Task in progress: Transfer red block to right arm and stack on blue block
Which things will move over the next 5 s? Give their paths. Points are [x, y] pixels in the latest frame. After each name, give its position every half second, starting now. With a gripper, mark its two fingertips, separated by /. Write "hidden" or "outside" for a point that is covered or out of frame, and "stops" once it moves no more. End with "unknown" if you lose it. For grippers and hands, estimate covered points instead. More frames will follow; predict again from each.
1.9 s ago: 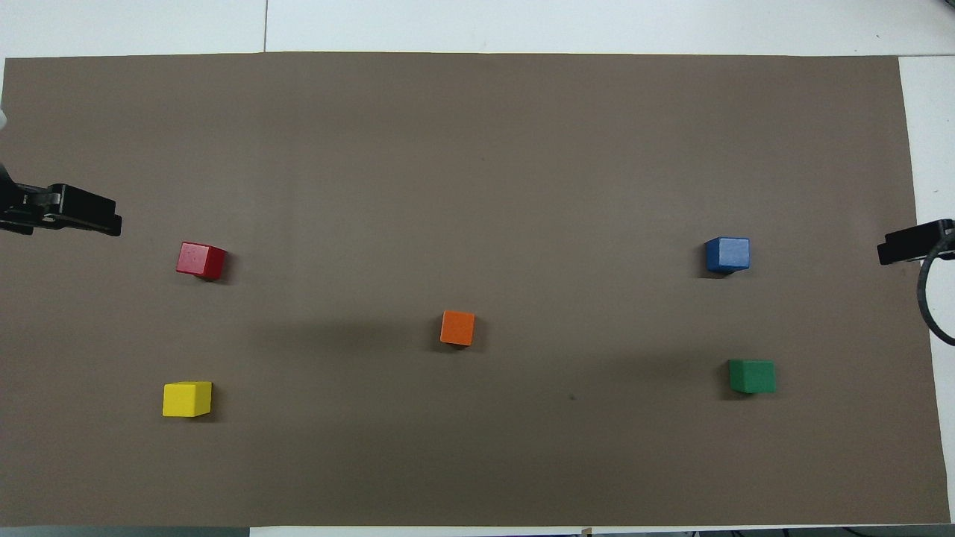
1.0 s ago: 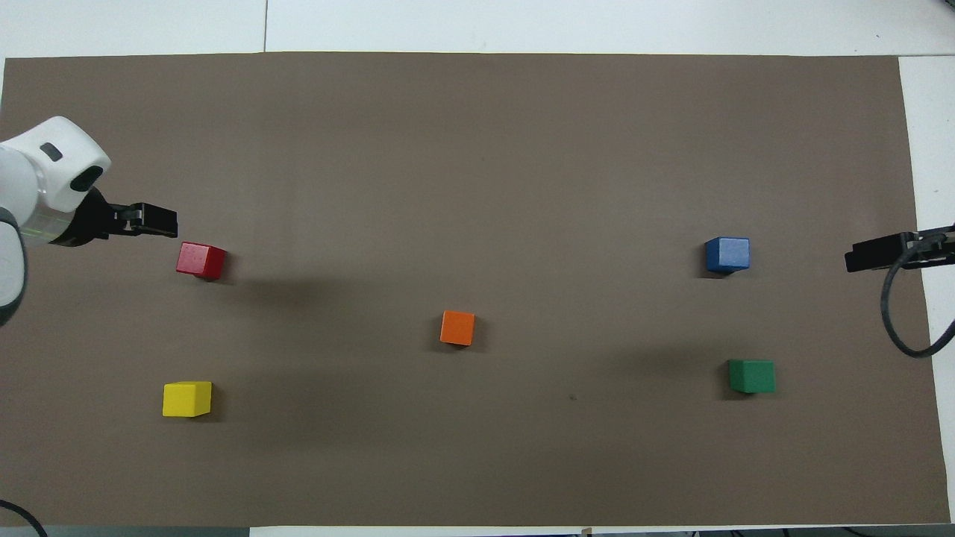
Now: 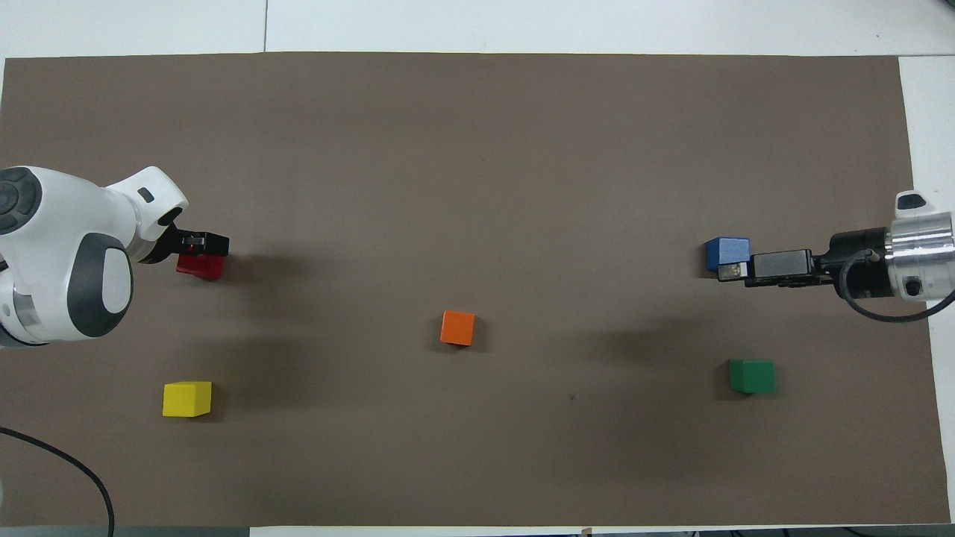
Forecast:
red block: [201, 261] [197, 262] [199, 252] [249, 265] [382, 301] [479, 257] [499, 308] [490, 316] stops
robot's left gripper: [221, 247]/[167, 245] [215, 263]/[184, 262] [210, 241]/[175, 254] [271, 245]/[239, 279] [401, 284]/[375, 330] [488, 233]/[488, 285] [501, 283]/[507, 332] [489, 291]/[497, 341] stops
robot's right gripper: [742, 279]/[717, 274] [687, 288]/[690, 274] [644, 312]/[676, 294] [591, 326]/[648, 307] [566, 349]/[629, 327] [532, 362]/[598, 341] [514, 356]/[580, 336] [491, 345]/[558, 329] [475, 317]/[542, 304] [448, 323]/[508, 313] [453, 323]/[494, 315]

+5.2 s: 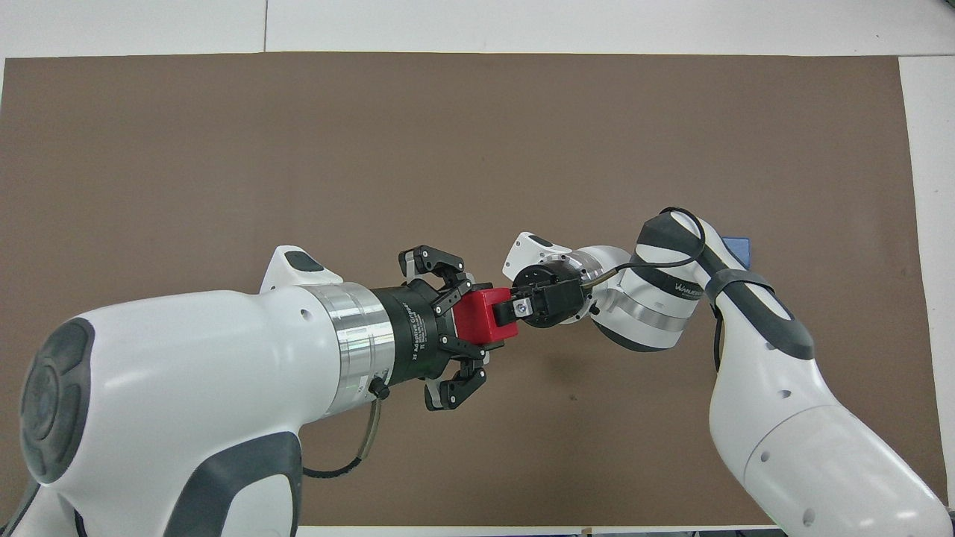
red block: [485, 316] [481, 297] [529, 253] [589, 206] [656, 211] [714, 239] [777, 239] [794, 243] [754, 250] [740, 247] [737, 245]
robot's left gripper: [486, 289]/[496, 338] [354, 187]/[382, 275] [196, 100]/[210, 189] [181, 106]/[134, 162] [156, 151]/[85, 170] [180, 213]/[107, 227] [155, 229]/[77, 243] [161, 246]/[82, 257] [152, 235]/[73, 246] [144, 238]/[64, 250] [147, 235]/[66, 246]
robot's right gripper: [453, 322]/[494, 315] [453, 302]/[494, 296] [509, 258]/[544, 248] [560, 215]/[584, 194] [632, 225]/[639, 205] [719, 241]/[694, 237] [812, 227]/[767, 232] [811, 243]/[767, 245] [781, 248]/[743, 249] [764, 245]/[729, 246] [760, 243]/[726, 244]

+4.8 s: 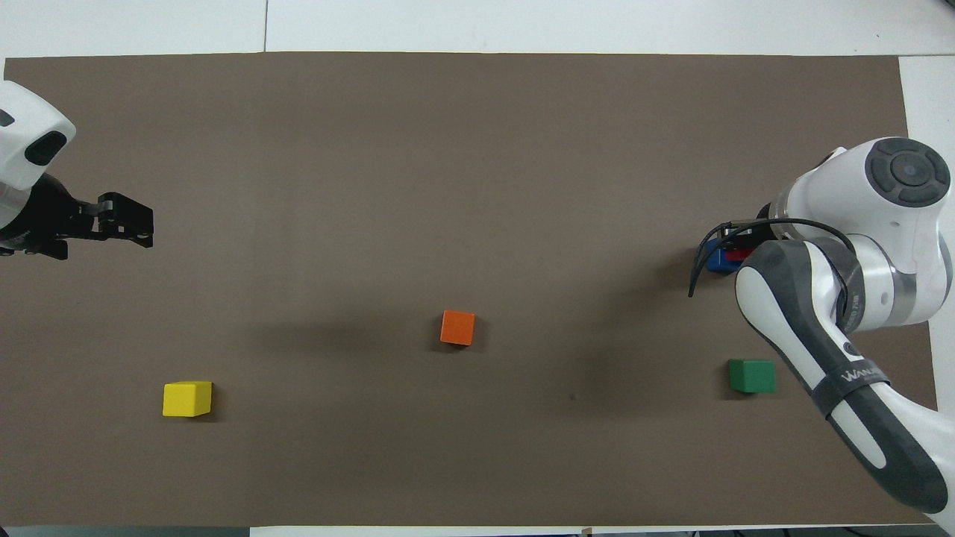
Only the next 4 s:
robot's left gripper: [144, 238]/[63, 250] [140, 226]/[56, 234] [131, 222]/[50, 228] [132, 223]/[53, 227] [130, 223]/[52, 227] [120, 222]/[42, 228] stops
robot's right gripper: [763, 243]/[728, 244] [759, 242]/[725, 242] [761, 245]/[728, 245] [758, 246]/[720, 244] [772, 239]/[715, 237] [828, 205]/[762, 210] [910, 223]/[829, 230] outside/[868, 233] outside/[872, 274]

